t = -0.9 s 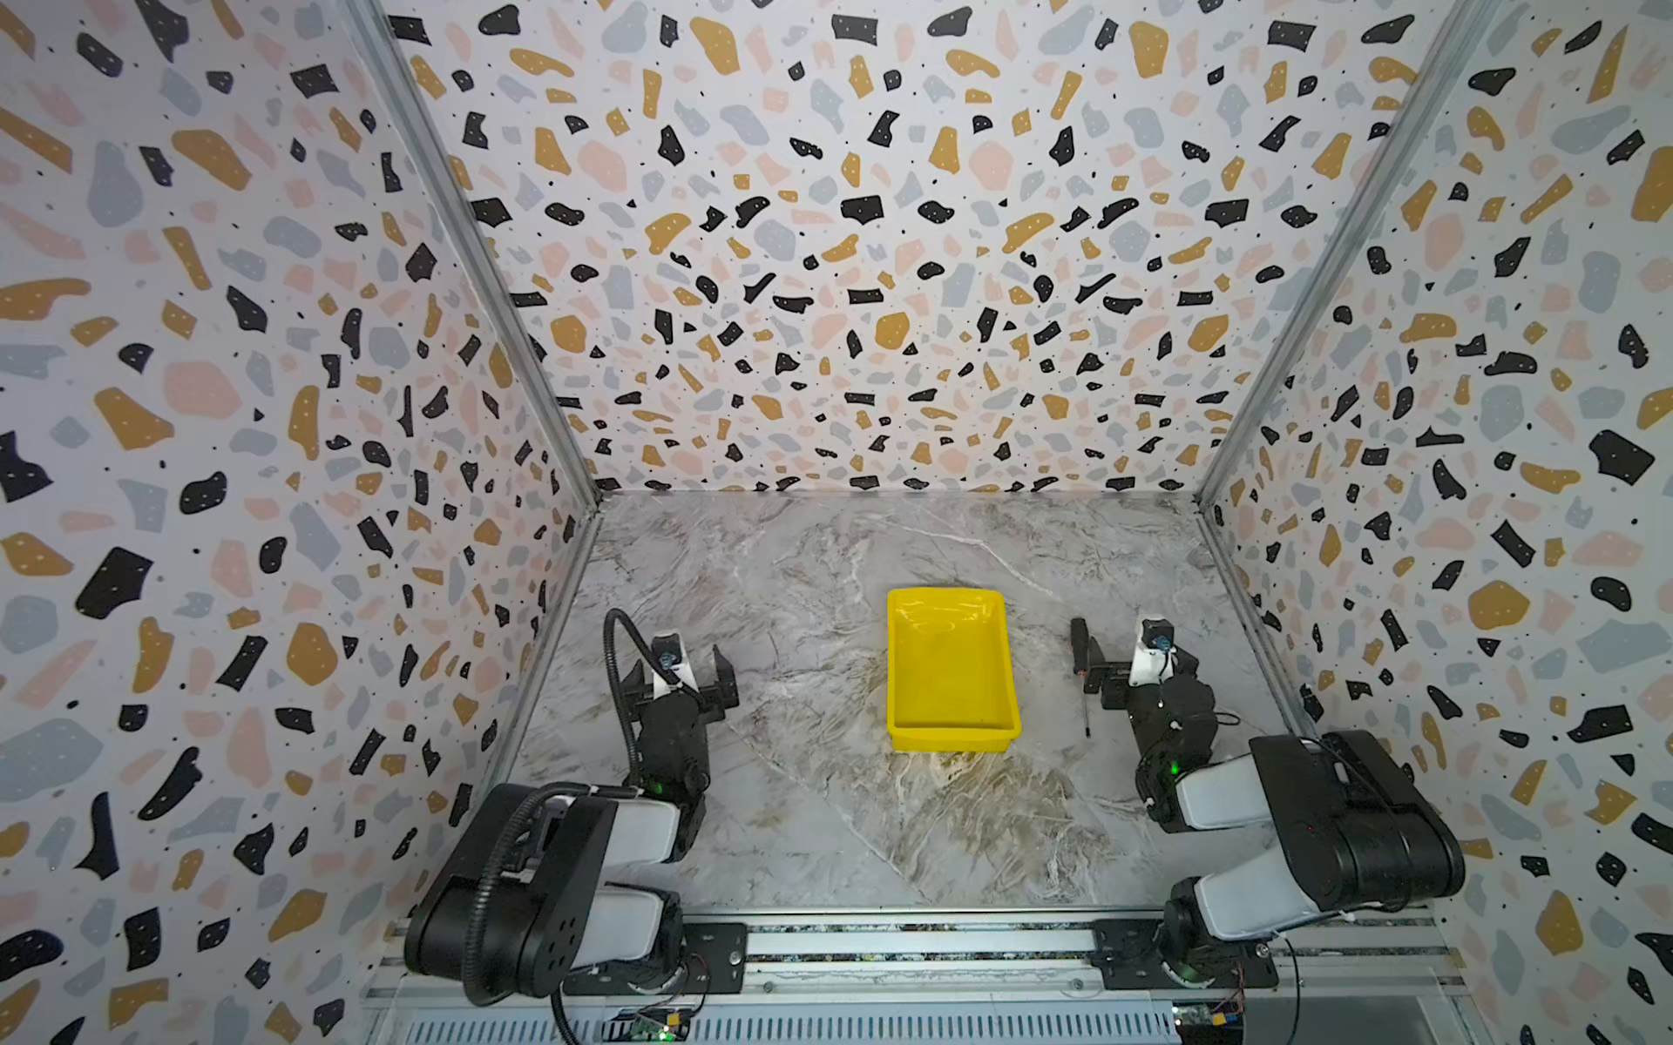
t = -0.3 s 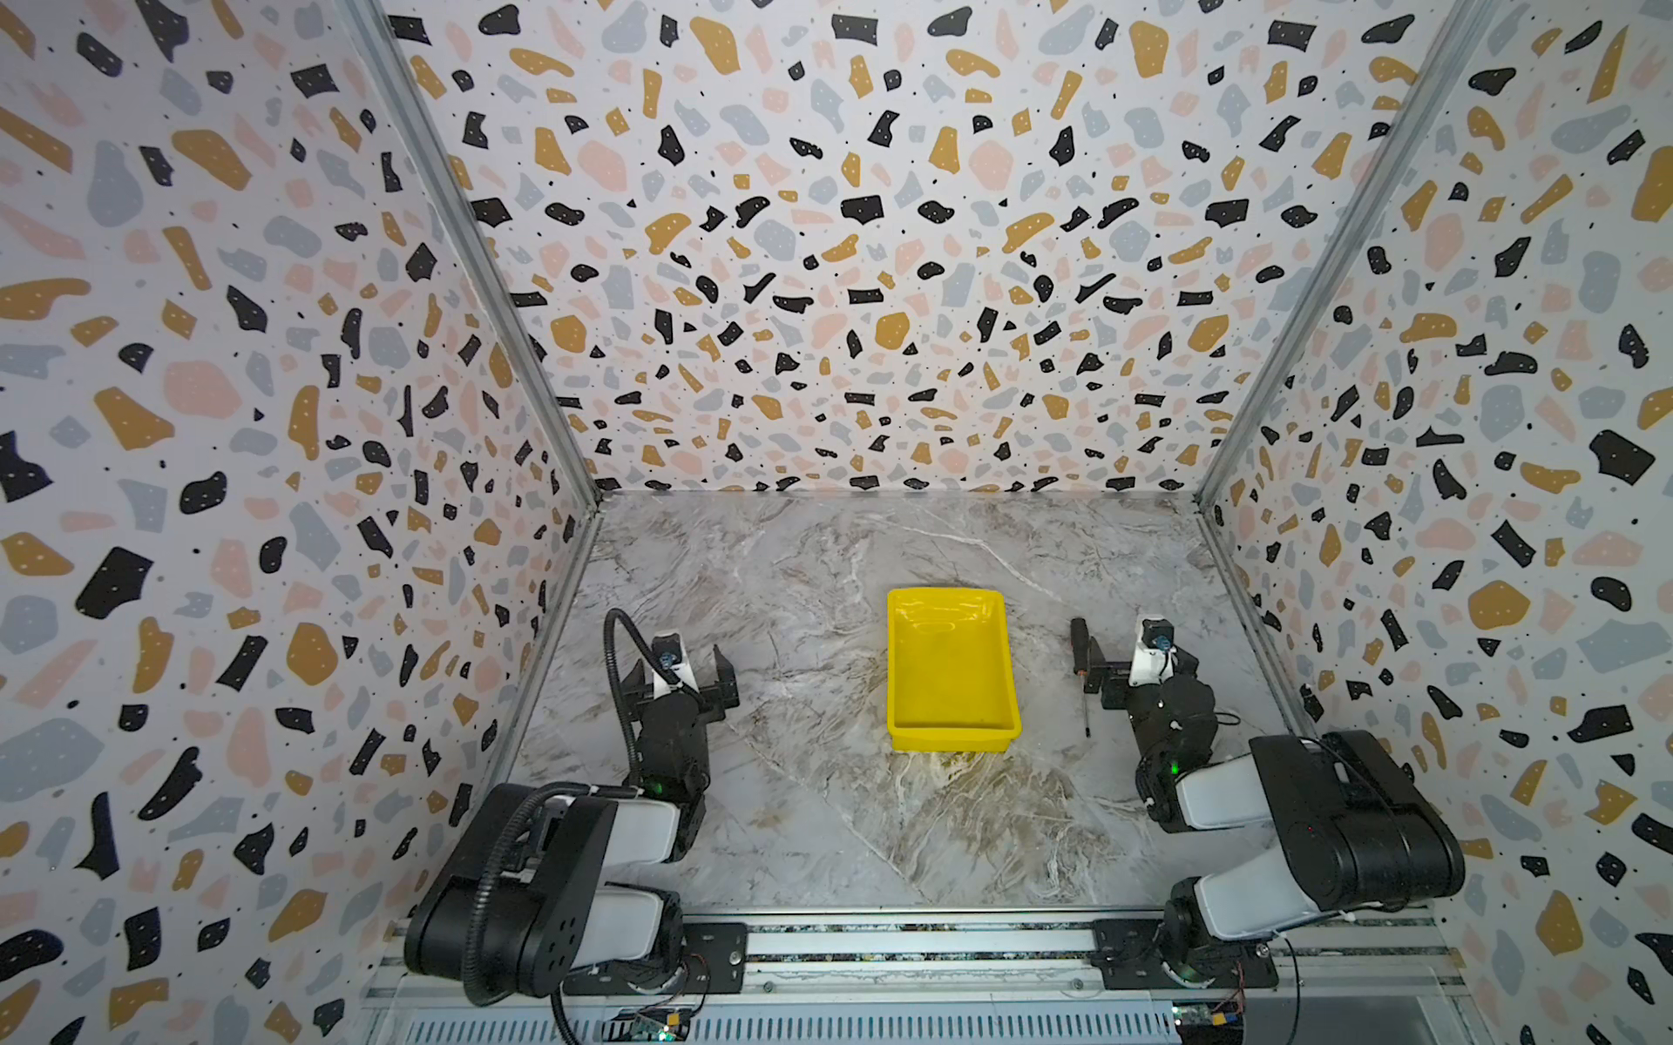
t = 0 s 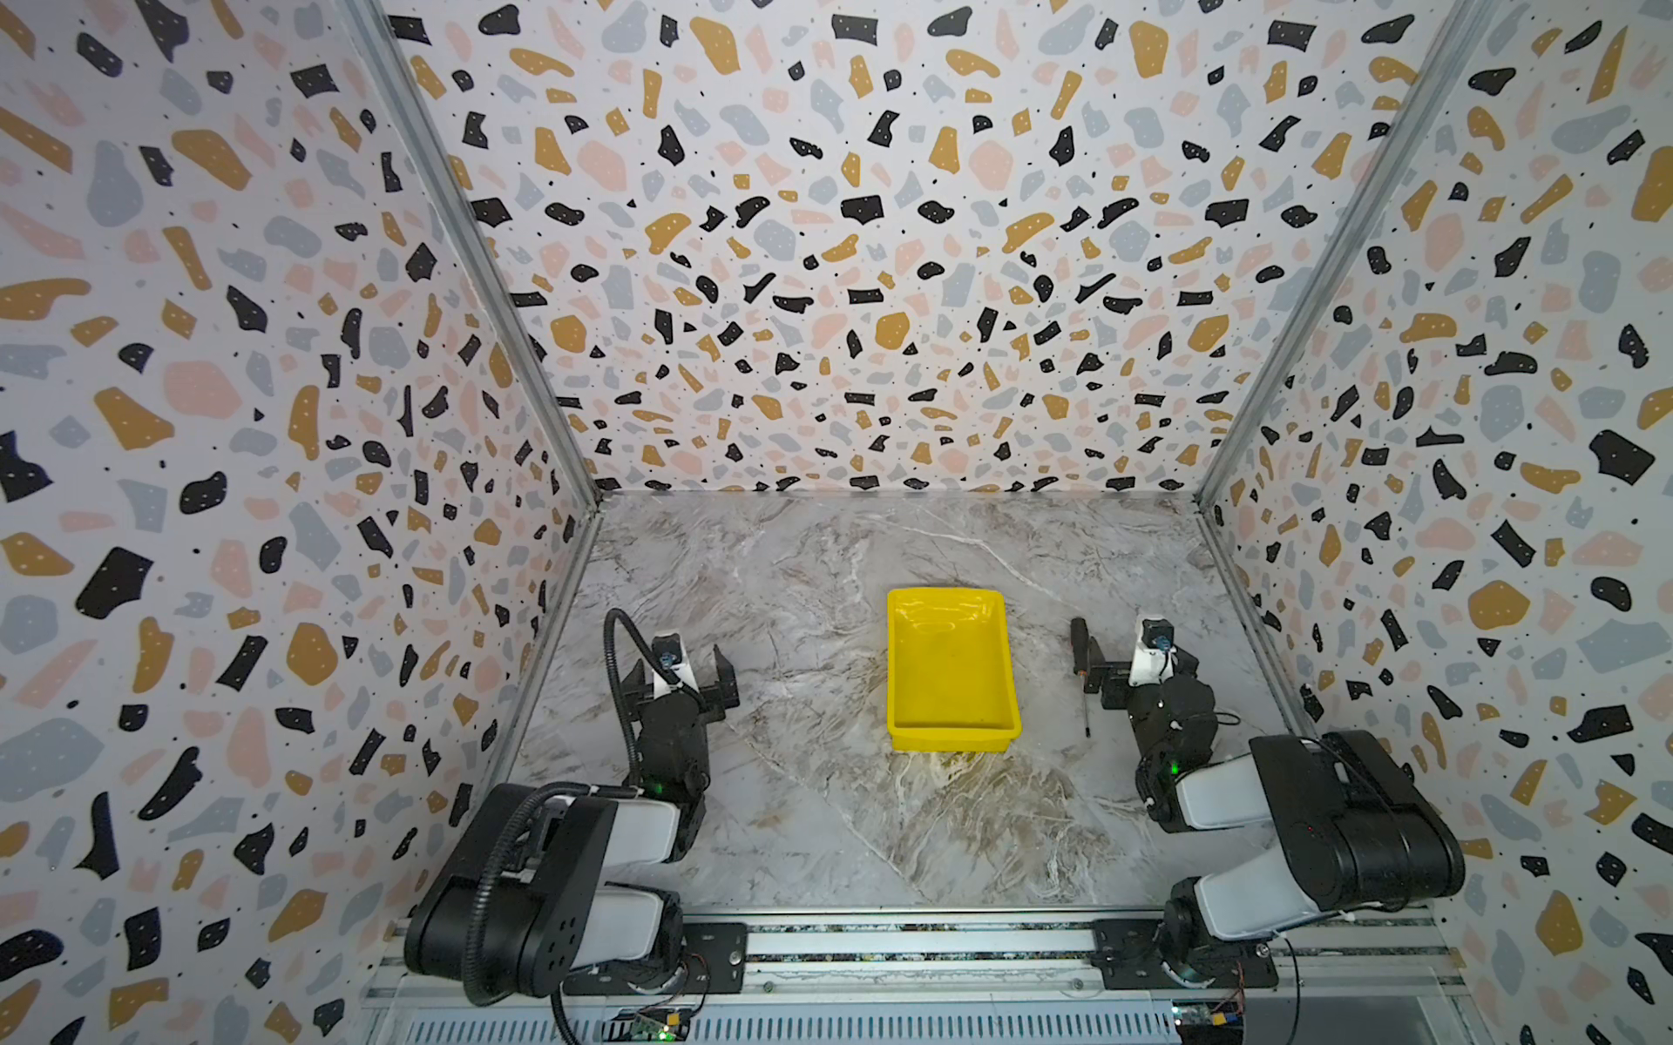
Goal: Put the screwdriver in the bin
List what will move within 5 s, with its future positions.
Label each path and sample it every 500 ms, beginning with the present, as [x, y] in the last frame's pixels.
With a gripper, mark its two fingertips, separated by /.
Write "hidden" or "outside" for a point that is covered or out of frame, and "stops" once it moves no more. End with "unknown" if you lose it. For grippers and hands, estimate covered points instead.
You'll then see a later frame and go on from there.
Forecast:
black-handled screwdriver: [1082, 666] [1082, 666] [1082, 666] [1082, 666] [1082, 666] [1082, 666] [1082, 666] [1083, 666] [1086, 668] [1047, 641] [972, 643]
left gripper: [643, 653]/[716, 645] [635, 645]/[708, 635] [652, 672]/[717, 658] [653, 690]/[713, 674] [646, 699]/[704, 684] stops
right gripper: [1090, 637]/[1168, 635] [1090, 637]/[1168, 635] [1094, 646]/[1173, 647] [1111, 651]/[1181, 670] [1095, 695]/[1156, 716] [1088, 707]/[1143, 728] [1074, 638]/[1113, 645] [1072, 631]/[1098, 631] [1078, 642]/[1096, 640] [1038, 628]/[1055, 626] [960, 636]/[979, 632]

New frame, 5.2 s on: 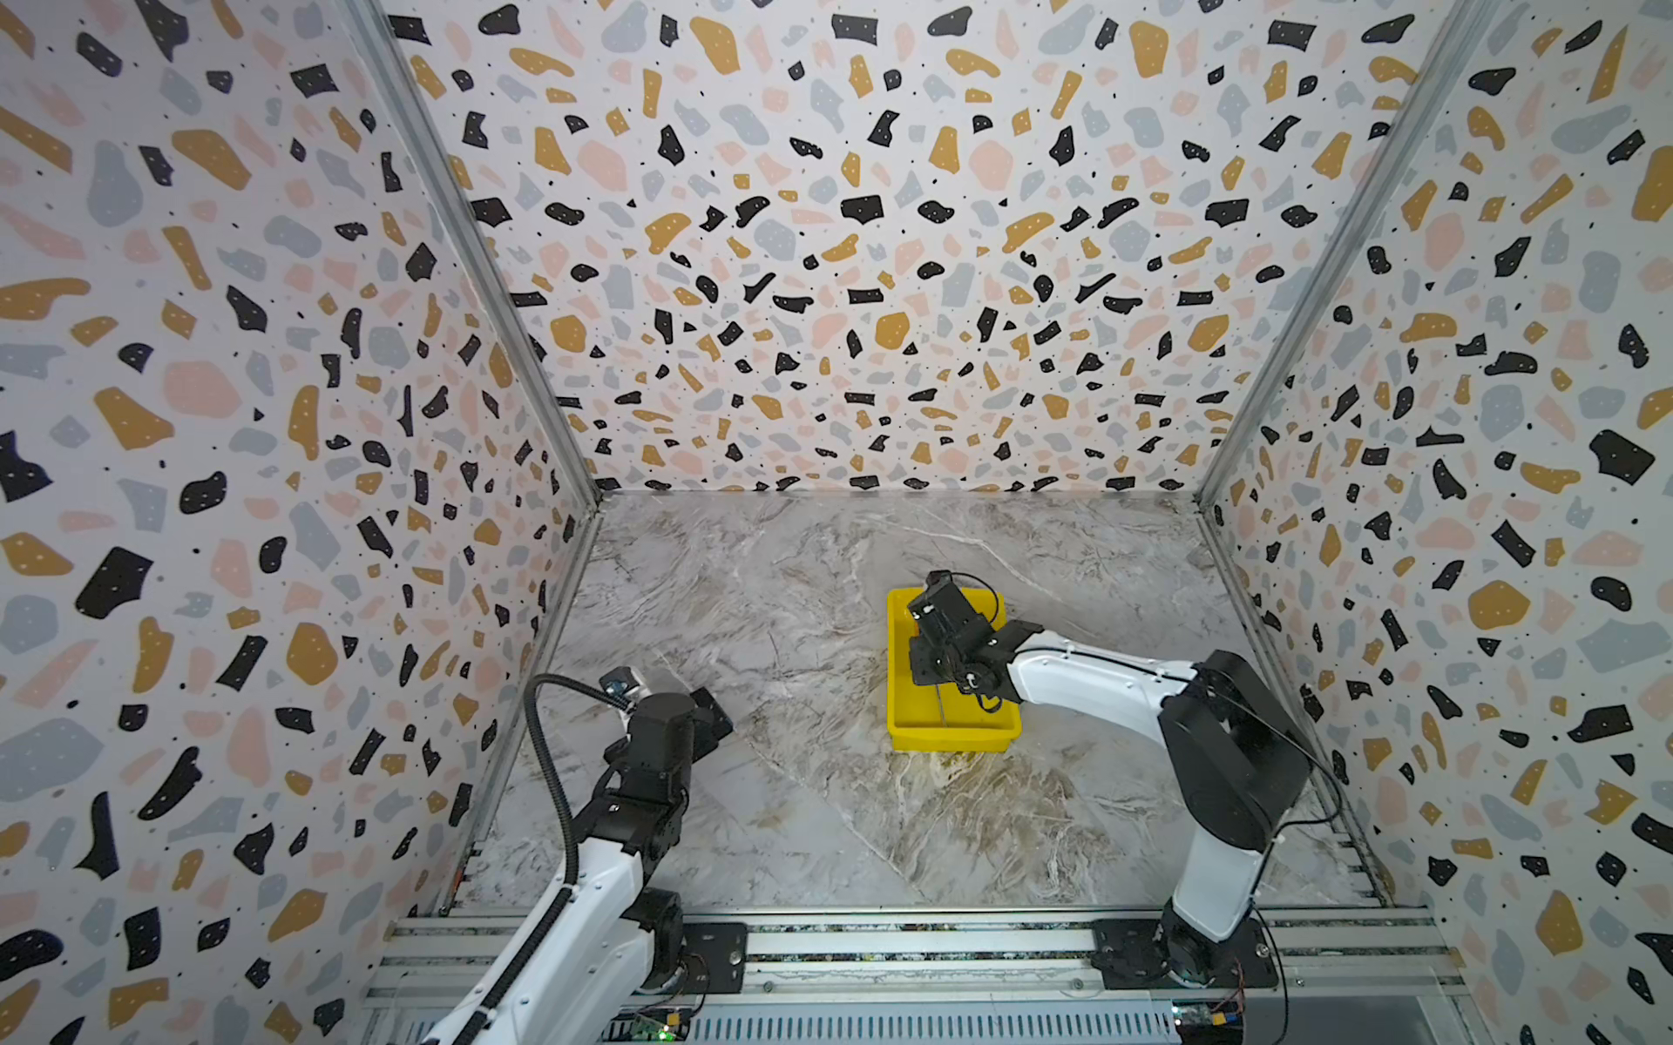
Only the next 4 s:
left gripper: [646, 703]/[706, 687] [646, 703]/[706, 687] [646, 703]/[706, 687] [646, 703]/[706, 687] [646, 703]/[706, 687] [649, 690]/[709, 675] [656, 641]/[718, 629] [669, 647]/[741, 640] [659, 658]/[732, 656]
right gripper: [917, 653]/[936, 648] [904, 645]/[931, 640] [1053, 604]/[1111, 605] [1082, 653]/[1158, 656] [1097, 649]/[1173, 652] [1098, 651]/[1177, 652] [1079, 640]/[1158, 637] stops

